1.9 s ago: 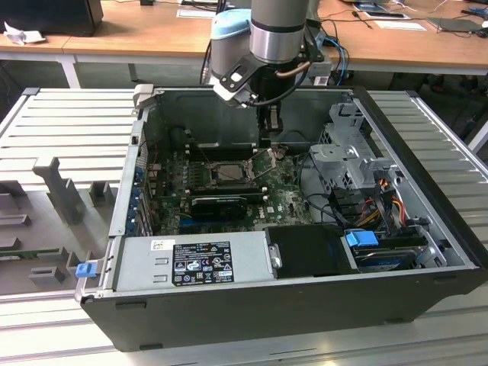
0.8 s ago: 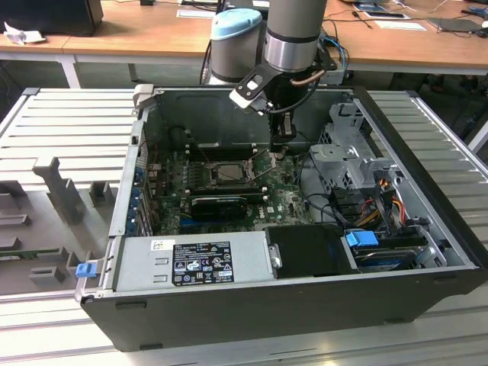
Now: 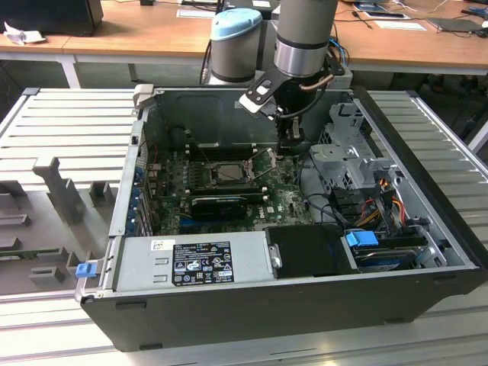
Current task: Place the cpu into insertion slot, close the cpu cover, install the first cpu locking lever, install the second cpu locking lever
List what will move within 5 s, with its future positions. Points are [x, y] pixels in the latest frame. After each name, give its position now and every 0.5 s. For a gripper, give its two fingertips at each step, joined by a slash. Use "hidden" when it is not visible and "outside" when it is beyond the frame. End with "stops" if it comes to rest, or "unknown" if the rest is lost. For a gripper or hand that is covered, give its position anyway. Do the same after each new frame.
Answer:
metal cpu cover: [262, 164] [261, 163] [260, 163] [260, 162] [259, 162] [257, 161] [256, 160] [255, 160] [254, 160] [252, 160] [250, 159]
gripper: [282, 156]/[282, 155] [284, 158]/[284, 158] [281, 159]/[281, 159] [277, 159]/[277, 159] [275, 159]/[275, 159] [271, 159]/[271, 159] [270, 159]/[270, 159] [269, 159]/[269, 159] [266, 159]/[266, 159] [263, 159]/[263, 159] [261, 159]/[261, 159]

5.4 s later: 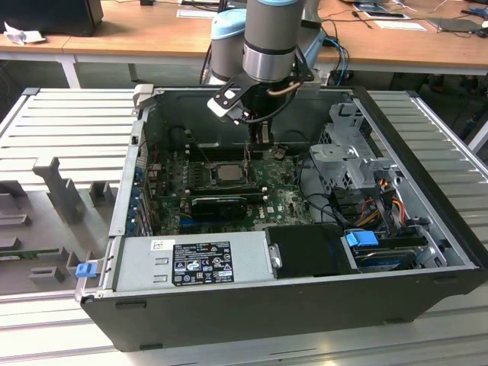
metal cpu cover: [247, 159] [239, 163] [233, 166] [231, 169] stops
gripper: [256, 159]/[256, 159] [251, 160]/[251, 160] [246, 166]/[246, 165] [240, 167]/[240, 167] [237, 167]/[237, 167] [233, 167]/[233, 167] [230, 167]/[230, 167] [227, 167]/[227, 167] [227, 163]/[227, 163] [227, 159]/[227, 159] [227, 157]/[227, 156]

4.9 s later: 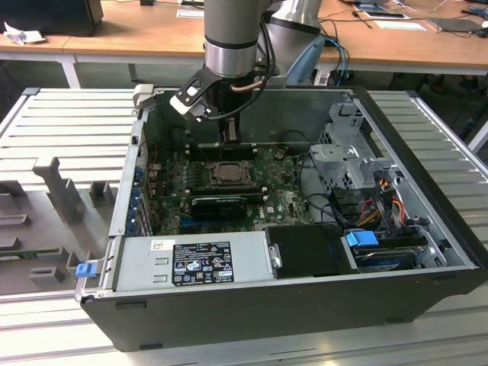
gripper: [227, 157]/[227, 157] [227, 156]/[227, 156] [227, 155]/[227, 155] [227, 154]/[227, 154] [227, 152]/[227, 152] [228, 148]/[227, 148] stops

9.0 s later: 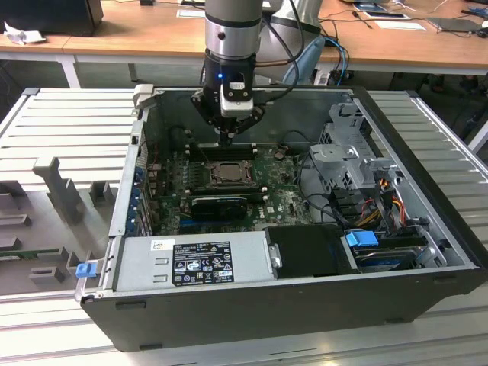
gripper: [226, 147]/[225, 147] [226, 147]/[225, 147] [225, 147]/[225, 147] [225, 148]/[225, 148] [225, 148]/[225, 148] [226, 149]/[225, 149] [218, 150]/[218, 150] [208, 153]/[208, 153] [200, 154]/[199, 154] [196, 153]/[195, 153] [191, 152]/[190, 152]

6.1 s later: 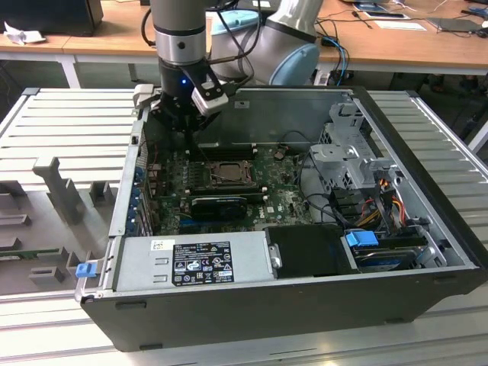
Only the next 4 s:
metal cpu locking lever: [201, 150] [207, 149] [216, 151] [226, 156] stops
gripper: [189, 147]/[189, 147] [196, 146]/[196, 146] [212, 146]/[212, 146] [226, 145]/[225, 145] [227, 150]/[227, 150] [229, 152]/[228, 152] [231, 153]/[231, 153] [233, 153]/[233, 153] [234, 155]/[234, 155]

